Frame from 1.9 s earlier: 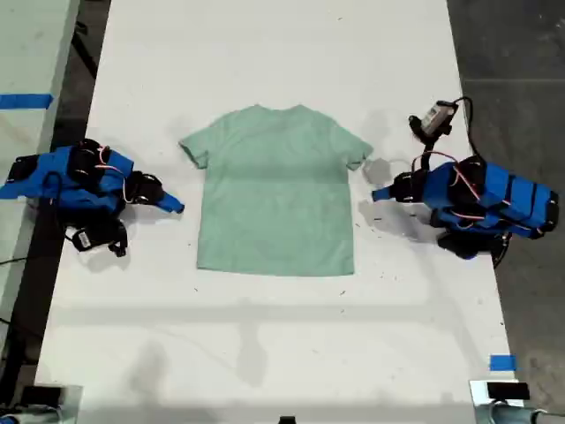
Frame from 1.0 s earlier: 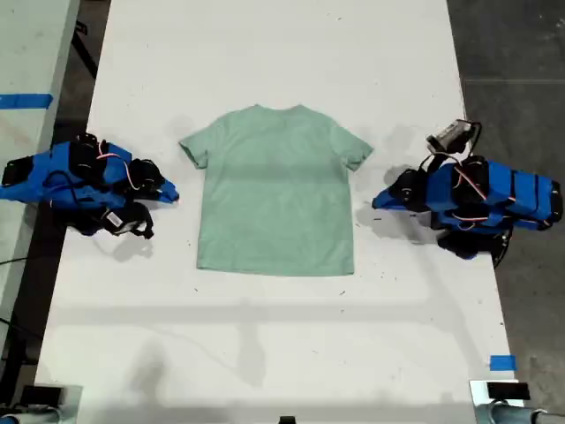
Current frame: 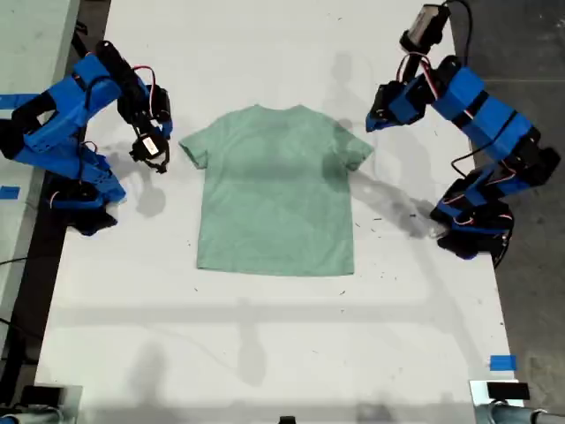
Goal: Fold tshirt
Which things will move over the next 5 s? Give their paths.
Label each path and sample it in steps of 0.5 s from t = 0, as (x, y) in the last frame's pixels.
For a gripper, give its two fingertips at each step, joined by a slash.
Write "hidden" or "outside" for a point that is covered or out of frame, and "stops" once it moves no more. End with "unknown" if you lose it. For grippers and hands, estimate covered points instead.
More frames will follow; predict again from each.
left gripper: (169, 136)/(164, 139) (172, 132)/(168, 136) (175, 129)/(170, 133) (176, 129)/(171, 133) (177, 129)/(172, 134) (178, 130)/(174, 134) (180, 130)/(175, 135) (185, 130)/(176, 135) (207, 128)/(178, 135) (222, 127)/(185, 137) (215, 140)/(194, 144)
right gripper: (367, 128)/(371, 131) (360, 131)/(376, 133) (355, 137)/(380, 139) (354, 148)/(374, 149) (356, 149)/(363, 150) (322, 154)/(336, 155) (288, 160)/(310, 161) (267, 163)/(295, 164) (302, 154)/(328, 155) (328, 150)/(350, 152) (330, 151)/(352, 153)

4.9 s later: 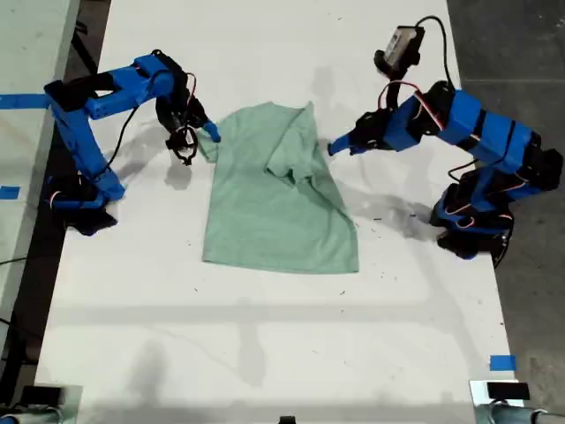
mint green t-shirt: (275, 193) (267, 188) (265, 188) (264, 188) (266, 189) (267, 189) stops
left gripper: (218, 140)/(192, 144) (203, 141)/(198, 145) (213, 131)/(208, 134) (229, 128)/(224, 130) (260, 144)/(243, 141) (260, 157)/(227, 148) (237, 188)/(205, 179) (232, 206)/(198, 198) stops
right gripper: (329, 151)/(352, 153) (331, 150)/(353, 153) (334, 153)/(356, 156) (336, 155)/(358, 158) (340, 158)/(361, 161) (339, 171)/(361, 173) (334, 197)/(358, 193) (331, 216)/(355, 210) (331, 222)/(349, 217) (340, 220)/(347, 217) (320, 215)/(325, 213)

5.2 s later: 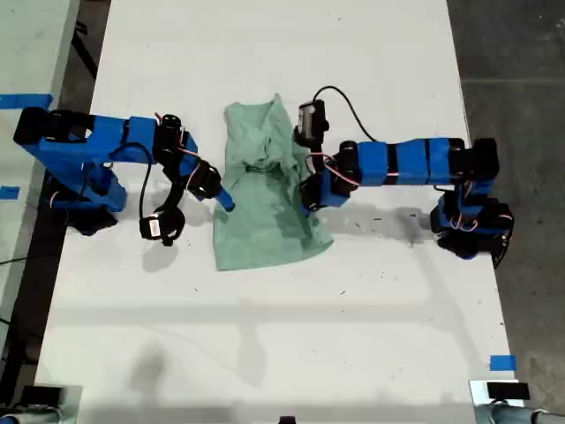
mint green t-shirt: (267, 186) (263, 185) (265, 185) (265, 185) (257, 185) (247, 186) (247, 186) (253, 185) (258, 185) stops
left gripper: (231, 208)/(197, 200) (231, 208)/(197, 200) (227, 210)/(194, 201) (229, 218)/(198, 213) (215, 219)/(200, 217) (202, 211)/(198, 211) (208, 203)/(199, 202) (217, 208)/(197, 202) (225, 212)/(194, 203) (230, 227)/(198, 218) (237, 240)/(210, 233)
right gripper: (305, 213)/(309, 212) (275, 229)/(297, 223) (276, 215)/(305, 210) (288, 213)/(317, 208) (292, 214)/(321, 208) (291, 215)/(320, 210) (292, 217)/(321, 212) (295, 221)/(325, 215) (299, 225)/(329, 219) (287, 235)/(316, 228) (275, 247)/(300, 240)

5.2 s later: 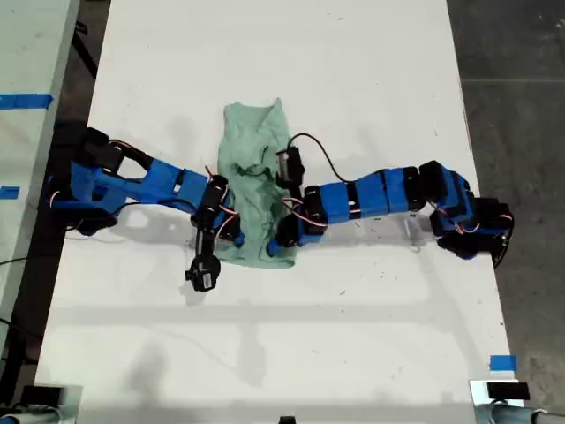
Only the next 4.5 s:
mint green t-shirt: (259, 185) (261, 186) (265, 202) (269, 196) (273, 168) (276, 151) (281, 148) stops
left gripper: (239, 245)/(216, 239) (232, 246)/(221, 243) (230, 256)/(225, 254) (234, 217)/(230, 217) (241, 141)/(237, 143) (241, 133)/(229, 133) (248, 124)/(215, 121) (200, 157)/(188, 156) (180, 190)/(176, 192) (182, 205)/(180, 208)
right gripper: (270, 252)/(294, 245) (285, 250)/(295, 247) (296, 260)/(301, 258) (299, 223)/(304, 222) (299, 149)/(304, 150) (303, 132)/(313, 133) (302, 120)/(336, 125) (353, 156)/(372, 162) (369, 196)/(375, 199) (373, 198)/(374, 202)

